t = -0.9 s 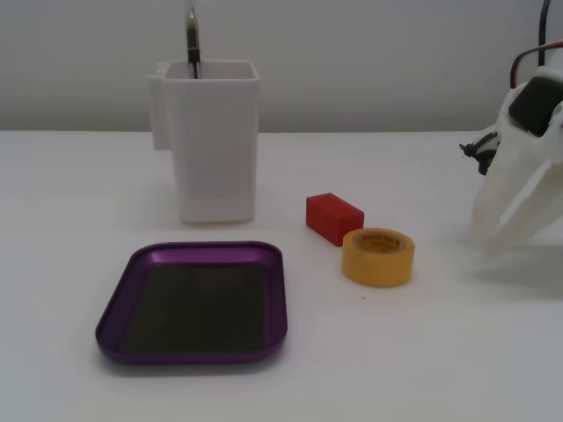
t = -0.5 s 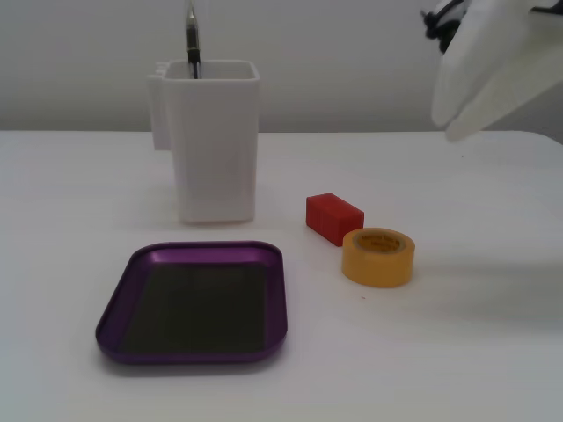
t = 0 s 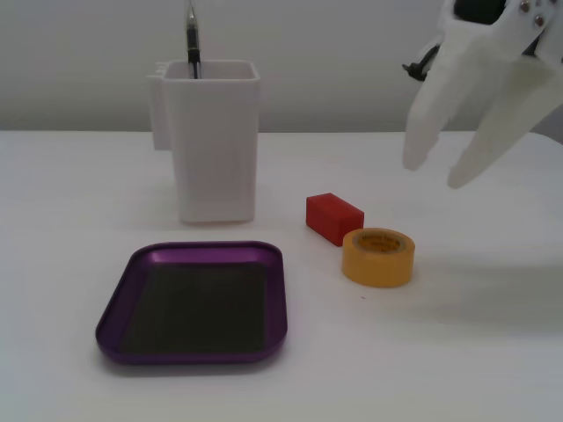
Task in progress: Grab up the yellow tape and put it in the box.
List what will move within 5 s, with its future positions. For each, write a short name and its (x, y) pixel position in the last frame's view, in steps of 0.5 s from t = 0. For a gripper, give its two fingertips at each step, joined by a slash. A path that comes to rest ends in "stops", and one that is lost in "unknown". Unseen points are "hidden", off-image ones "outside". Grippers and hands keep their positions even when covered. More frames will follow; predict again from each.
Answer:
yellow tape roll: (378, 258) (378, 258) (378, 258) (378, 258) (398, 261) (394, 142) (302, 198) (252, 257) (202, 316) stops
white robot gripper: (410, 168)/(453, 186) (416, 233)/(469, 236) (397, 249)/(449, 250) (379, 262)/(429, 265) (410, 268)/(435, 273) (398, 153)/(428, 178) (311, 199)/(342, 228) (257, 243)/(297, 261) (202, 287)/(252, 294) (298, 68)/(348, 82) (451, 49)/(491, 69)

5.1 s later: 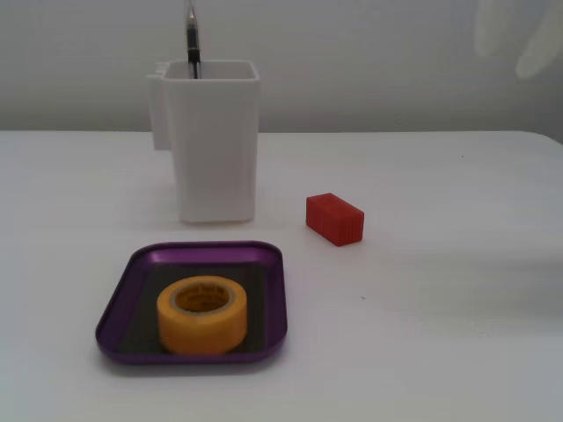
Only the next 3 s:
white robot gripper: (484, 55)/(523, 76) (464, 125)/(494, 156) (461, 223)/(489, 244) (479, 245)/(490, 256) stops

